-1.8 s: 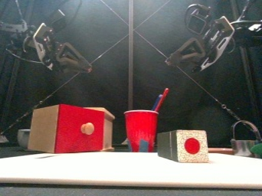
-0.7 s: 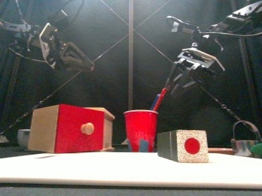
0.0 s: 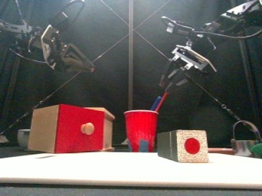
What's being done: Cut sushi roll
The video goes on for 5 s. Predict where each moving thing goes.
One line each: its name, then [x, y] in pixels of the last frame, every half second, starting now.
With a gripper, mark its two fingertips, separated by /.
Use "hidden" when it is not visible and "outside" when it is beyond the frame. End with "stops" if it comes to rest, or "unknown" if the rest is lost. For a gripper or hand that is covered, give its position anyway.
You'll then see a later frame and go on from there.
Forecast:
red plastic knife: [151, 119] [152, 114] [152, 109] [154, 102] [166, 89] [177, 79] [180, 76] [175, 72] [173, 70] [172, 69] [166, 74]
blue plastic utensil: [147, 121] [142, 120] [137, 120] [134, 120] [134, 122] stops
left gripper: [94, 68]/[93, 71] [94, 68]/[93, 71] [94, 68]/[93, 71] [94, 68]/[93, 72] [97, 71]/[95, 75] [108, 77]/[106, 81] [137, 83]/[135, 88] [153, 78]/[147, 84] [173, 83]/[166, 89] [176, 91]/[174, 93] [162, 93]/[160, 95]
right gripper: [160, 86]/[166, 92] [163, 82]/[167, 87] [166, 78]/[169, 83] [169, 72]/[171, 76] [177, 59]/[178, 62] [182, 48]/[183, 51] [178, 45]/[180, 49] [174, 42]/[176, 45] [171, 39]/[174, 43] [171, 38]/[173, 41] [176, 46]/[178, 49]

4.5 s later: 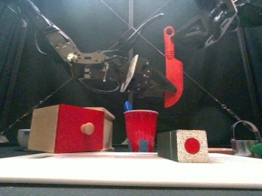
red plastic knife: [172, 69] [166, 74] [160, 78] [153, 82] [148, 85] [150, 92] [154, 98] [161, 100] [168, 102] [174, 105] [179, 112]
left gripper: [176, 91]/[174, 93] [162, 93]/[160, 95] [149, 96]/[147, 97] [137, 99]/[134, 100] [127, 103]/[124, 103] [127, 106]/[124, 106] [128, 108]/[126, 107] [134, 105]/[131, 105] [140, 103]/[137, 103] [145, 104]/[142, 104] [149, 113]/[145, 112]
right gripper: [171, 38]/[173, 41] [176, 46]/[178, 49] [181, 52]/[181, 58] [187, 56]/[182, 68] [190, 60]/[181, 76] [195, 68]/[185, 77] [201, 77]/[190, 79] [201, 87]/[194, 87] [202, 97]/[197, 95] [206, 104]/[202, 101] [213, 110]/[208, 106]

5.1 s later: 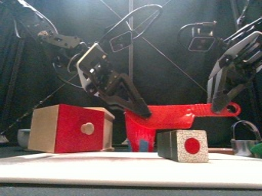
red plastic knife: [180, 115] [179, 117] [179, 119] [178, 118] [176, 118] [175, 117] [177, 116] [178, 119] [177, 129] [176, 138] [177, 114]
left gripper: [150, 116]/[146, 115] [149, 119]/[145, 118] [149, 120]/[145, 119] [148, 120]/[145, 119] [148, 120]/[144, 119] [148, 120]/[144, 119] [148, 119]/[145, 118] [148, 121]/[145, 120] [146, 131]/[143, 130] [142, 137]/[139, 135] [147, 116]/[143, 116]
right gripper: [214, 113]/[209, 108] [213, 116]/[208, 112] [212, 118]/[208, 113] [212, 116]/[207, 112] [209, 115]/[205, 111] [209, 113]/[204, 110] [211, 114]/[206, 110] [212, 117]/[207, 113] [211, 128]/[206, 124] [208, 139]/[204, 135] [211, 113]/[206, 109]

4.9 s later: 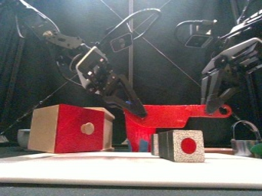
red plastic knife: [175, 114] [184, 116] [185, 116] [186, 117] [184, 116] [183, 116] [183, 116] [183, 119] [183, 123] [183, 125] [188, 109]
left gripper: [145, 116]/[142, 115] [153, 119]/[149, 119] [154, 119]/[150, 118] [154, 118]/[150, 117] [153, 119]/[149, 118] [152, 118]/[148, 118] [151, 118]/[147, 117] [150, 121]/[146, 120] [149, 124]/[145, 123] [148, 126]/[144, 125] [154, 109]/[150, 109]
right gripper: [208, 113]/[204, 109] [222, 113]/[217, 108] [223, 114]/[218, 109] [225, 116]/[219, 110] [222, 115]/[217, 110] [221, 115]/[216, 110] [221, 115]/[216, 110] [221, 118]/[216, 113] [221, 122]/[216, 117] [221, 125]/[216, 119] [229, 110]/[223, 105]

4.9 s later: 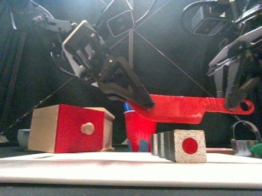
red plastic knife: [187, 108] [192, 115] [192, 114] [190, 116] [189, 117] [194, 138] [192, 108] [204, 90] [236, 89] [248, 110] [242, 146]
toy sushi roll: [180, 146] [180, 146] [181, 146] [180, 146] [180, 146] [185, 146] stops
left gripper: [153, 106]/[149, 106] [156, 116]/[151, 115] [155, 115]/[150, 114] [154, 117]/[149, 116] [152, 118]/[148, 117] [153, 139]/[148, 137] [151, 104]/[146, 105] [151, 79]/[147, 84] [153, 66]/[152, 79] [150, 72]/[149, 85] [142, 77]/[142, 88]
right gripper: [228, 108]/[222, 104] [233, 114]/[226, 108] [234, 113]/[227, 107] [233, 115]/[226, 109] [232, 117]/[225, 111] [244, 138]/[235, 131] [236, 111]/[229, 106] [232, 96]/[226, 91] outside [260, 108]/[260, 106] [260, 110]/[259, 109]

